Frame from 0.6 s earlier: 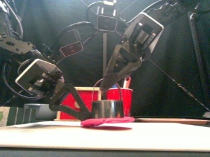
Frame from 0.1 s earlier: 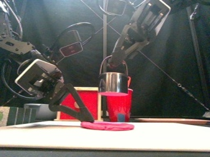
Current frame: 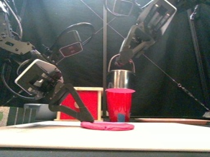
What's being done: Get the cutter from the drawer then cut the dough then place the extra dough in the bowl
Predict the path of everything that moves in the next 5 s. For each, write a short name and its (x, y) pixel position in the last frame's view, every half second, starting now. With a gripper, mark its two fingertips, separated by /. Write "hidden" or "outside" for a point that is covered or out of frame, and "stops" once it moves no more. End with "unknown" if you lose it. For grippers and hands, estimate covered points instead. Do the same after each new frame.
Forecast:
round metal cutter with handle: (121, 76) (139, 89) (157, 103) (167, 111) stops
pink dough ring: (107, 126) (103, 126) (98, 125) (96, 125) (96, 125) (96, 125) (96, 125) (98, 113) (96, 89) (77, 61) (54, 68)
robot's left gripper: (77, 113)/(75, 114) (74, 111)/(72, 111) (79, 98)/(78, 97) (82, 92)/(81, 91) (85, 100)/(81, 99) (86, 111)/(80, 111) (86, 115)/(81, 115) (85, 115)/(81, 115) (93, 75)/(90, 71) (77, 51)/(76, 47) (55, 55)/(54, 52)
robot's right gripper: (116, 56)/(113, 63) (159, 83)/(153, 87) (162, 90)/(154, 96) (155, 76)/(146, 87) (150, 71)/(142, 83) (150, 71)/(142, 83) (152, 73)/(144, 85) (153, 73)/(144, 85) (152, 73)/(144, 85) (152, 74)/(144, 85) (154, 75)/(145, 87)

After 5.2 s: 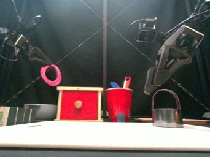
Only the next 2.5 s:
pink dough ring: (51, 75) (44, 95) (44, 101) hidden hidden hidden
robot's left gripper: (52, 61)/(52, 59) (47, 78)/(46, 77) (45, 87)/(44, 86) (41, 91)/(46, 85) (54, 77)/(57, 71) (66, 57)/(64, 52)
robot's right gripper: (154, 76)/(146, 87) (156, 76)/(147, 87) (150, 67)/(141, 80) (151, 67)/(141, 80) (150, 68)/(140, 79) (159, 69)/(148, 81)

